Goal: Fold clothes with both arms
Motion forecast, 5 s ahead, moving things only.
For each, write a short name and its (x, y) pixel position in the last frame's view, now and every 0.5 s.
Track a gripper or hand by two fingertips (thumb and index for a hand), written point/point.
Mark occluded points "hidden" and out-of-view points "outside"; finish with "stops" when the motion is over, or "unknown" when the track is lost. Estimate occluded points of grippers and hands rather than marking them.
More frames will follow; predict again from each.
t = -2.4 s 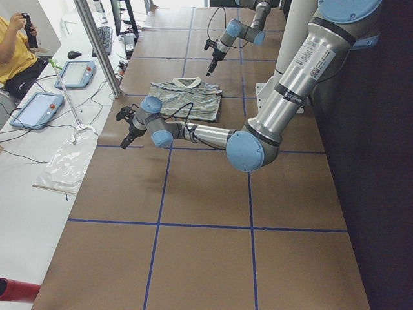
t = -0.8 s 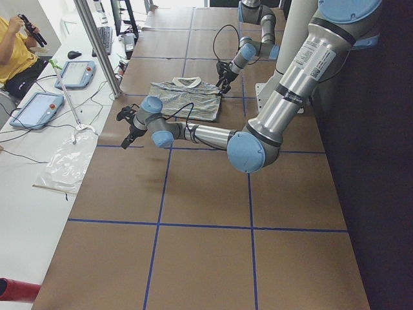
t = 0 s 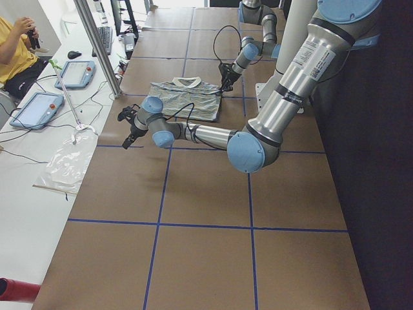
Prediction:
black mini tripod: (32, 36) (33, 38) (35, 38) (39, 38) (42, 39) (38, 37) (34, 35) (29, 33) stops
human hand on the left: (30, 21)/(35, 25) (30, 22)/(35, 27) (33, 22)/(38, 26) (36, 23)/(42, 24) (40, 23)/(46, 23) (37, 22)/(43, 22) (32, 20)/(38, 22) (27, 18)/(33, 21) (19, 13)/(30, 21) (21, 16)/(30, 24) (27, 23)/(32, 28)
human hand on the right: (34, 30)/(32, 36) (35, 32)/(33, 36) (37, 32)/(36, 37) (40, 33)/(42, 37) (43, 33)/(48, 37) (40, 32)/(43, 36) (36, 31)/(36, 36) (32, 30)/(30, 35) stops
robot's right gripper: (220, 93)/(220, 91) (219, 88)/(219, 88) (222, 80)/(222, 79) (226, 81)/(225, 78) (226, 77)/(225, 69) (215, 81)/(213, 71) (217, 83)/(215, 76) (218, 83)/(217, 80) (218, 83)/(217, 80) (218, 81)/(218, 81) (218, 79)/(218, 79)

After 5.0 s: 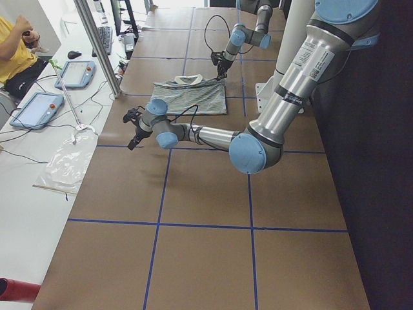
human hand on the left: (27, 23)/(32, 28) (23, 23)/(28, 27) (20, 23)/(24, 28) (16, 24)/(21, 30) (18, 21)/(23, 26) (20, 19)/(25, 23) (21, 18)/(26, 23) (24, 19)/(28, 24) (26, 20)/(30, 25) (29, 22)/(34, 26) (30, 23)/(35, 27)
robot's right gripper: (218, 79)/(218, 79) (220, 79)/(220, 79) (219, 79)/(218, 73) (204, 81)/(203, 71) (193, 85)/(193, 75) (193, 85)/(192, 75) (191, 79)/(190, 69) (189, 75)/(188, 64) (184, 76)/(184, 65) (181, 82)/(181, 71) (182, 85)/(182, 73)

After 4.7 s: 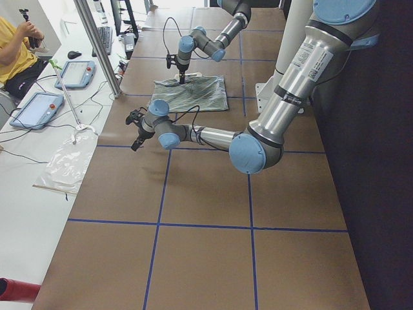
human hand on the left: (30, 23)/(35, 27) (30, 23)/(35, 27) (30, 24)/(35, 28) (30, 25)/(35, 28) (28, 25)/(33, 29) (26, 25)/(32, 30) (25, 26)/(30, 31) (26, 28)/(31, 34) (27, 30)/(32, 35) (28, 30)/(34, 35) (30, 30)/(36, 36)
human hand on the right: (37, 31)/(32, 35) (37, 31)/(33, 35) (37, 32)/(33, 36) (37, 32)/(32, 36) (35, 30)/(31, 34) (33, 28)/(30, 32) (31, 25)/(29, 31) (30, 27)/(28, 32) (30, 25)/(28, 30) (29, 22)/(26, 27) (27, 19)/(21, 23)
robot's left gripper: (135, 150)/(144, 139) (135, 150)/(144, 139) (135, 150)/(144, 139) (134, 149)/(144, 138) (136, 143)/(145, 132) (153, 125)/(161, 112) (197, 105)/(199, 89) (217, 102)/(214, 93) (221, 106)/(219, 98) stops
robot's right gripper: (181, 84)/(181, 72) (182, 84)/(182, 73) (180, 79)/(179, 67) (178, 71)/(177, 60) (177, 63)/(176, 53) (186, 55)/(187, 49) (196, 46)/(199, 46) (198, 51)/(203, 50) stops

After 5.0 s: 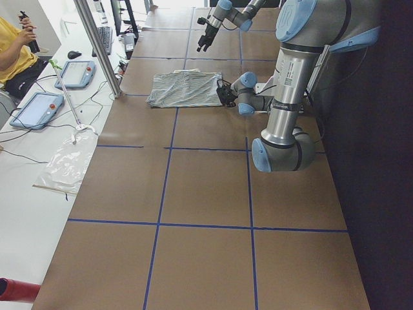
black mini tripod: (30, 34) (31, 34) (31, 34) (31, 34) (31, 34) (32, 36) (33, 37) (35, 42) (37, 49) (34, 50) (32, 48)
human hand on the left: (30, 30)/(36, 36) (31, 30)/(36, 35) (31, 30)/(37, 35) (31, 30)/(37, 35) (31, 29)/(37, 34) (29, 26)/(34, 31) (27, 22)/(31, 28) (27, 31)/(32, 36) (30, 47)/(35, 51) (27, 47)/(31, 52) (23, 43)/(27, 48)
human hand on the right: (27, 19)/(21, 23) (27, 18)/(22, 22) (28, 17)/(22, 21) (28, 16)/(22, 20) (27, 16)/(22, 21) (29, 21)/(25, 26) (31, 26)/(29, 31) (35, 34)/(35, 40) (41, 44)/(44, 50) (37, 45)/(40, 52) (31, 43)/(33, 51)
robot's right gripper: (198, 52)/(204, 52) (198, 52)/(204, 52) (198, 52)/(204, 52) (198, 52)/(204, 52) (198, 52)/(204, 52) (198, 52)/(204, 52) (198, 52)/(204, 52) (200, 53)/(205, 53) (206, 63)/(213, 62) (212, 73)/(218, 70) (214, 78)/(220, 74)

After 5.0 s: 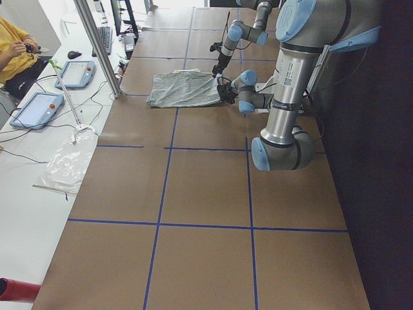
black mini tripod: (32, 48) (29, 50) (26, 52) (26, 53) (25, 53) (25, 54) (25, 54) (25, 54) (25, 54) (25, 54) (25, 50)
human hand on the left: (23, 43)/(27, 48) (18, 43)/(22, 47) (14, 43)/(18, 47) (14, 43)/(18, 48) (14, 43)/(19, 48) (14, 43)/(19, 49) (14, 44)/(19, 49) (15, 45)/(20, 50) (13, 48)/(19, 52) stops
human hand on the right: (31, 43)/(34, 51) (27, 44)/(26, 51) (24, 45)/(18, 51) (24, 46)/(18, 51) (23, 46)/(18, 52) (23, 47)/(17, 52) (23, 47)/(17, 52) (23, 47)/(17, 52) (21, 47)/(18, 53) (18, 47)/(19, 54) (19, 41)/(20, 49)

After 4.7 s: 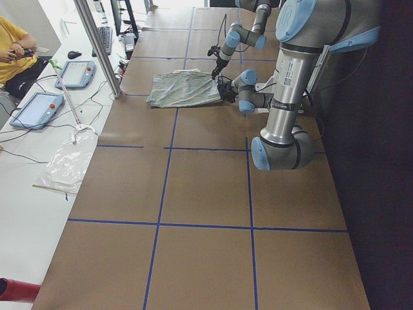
striped shirt: (186, 89) (186, 89) (186, 89) (186, 89) (186, 89) (186, 89) (186, 89) (186, 89) (185, 89) (190, 88) (197, 87)
black mini tripod: (25, 54) (25, 47) (25, 40) (25, 33) (26, 32) (26, 32) (27, 32) (35, 35) (45, 39) (48, 40) (48, 40)
human hand on the left: (12, 52)/(17, 56) (16, 46)/(22, 50) (21, 40)/(27, 45) (26, 34)/(33, 39) (26, 34)/(33, 39) (27, 34)/(34, 40) (28, 35)/(35, 41) (38, 39)/(45, 45) (49, 44)/(55, 51) (50, 41)/(56, 48) (46, 34)/(52, 41)
human hand on the right: (17, 47)/(19, 55) (21, 37)/(20, 44) (24, 27)/(21, 32) (27, 17)/(22, 21) (27, 15)/(22, 19) (28, 13)/(22, 16) (28, 11)/(23, 13) (33, 26)/(31, 30) (38, 43)/(41, 49) (40, 49)/(44, 57) (40, 50)/(43, 58)
robot's left gripper: (223, 97)/(223, 97) (223, 97)/(223, 97) (223, 97)/(223, 97) (223, 97)/(223, 96) (223, 97)/(223, 97) (223, 97)/(223, 97) (223, 97)/(223, 97) (223, 97)/(223, 97) (223, 97)/(223, 97) (223, 96)/(223, 96) (229, 81)/(229, 80)
robot's right gripper: (213, 79)/(217, 74) (214, 79)/(218, 75) (215, 78)/(216, 77) (215, 78)/(215, 77) (214, 78)/(217, 75) (214, 79)/(218, 74) (214, 79)/(218, 75) (214, 79)/(218, 75) (214, 79)/(217, 76) (214, 77)/(215, 77) (216, 68)/(217, 67)

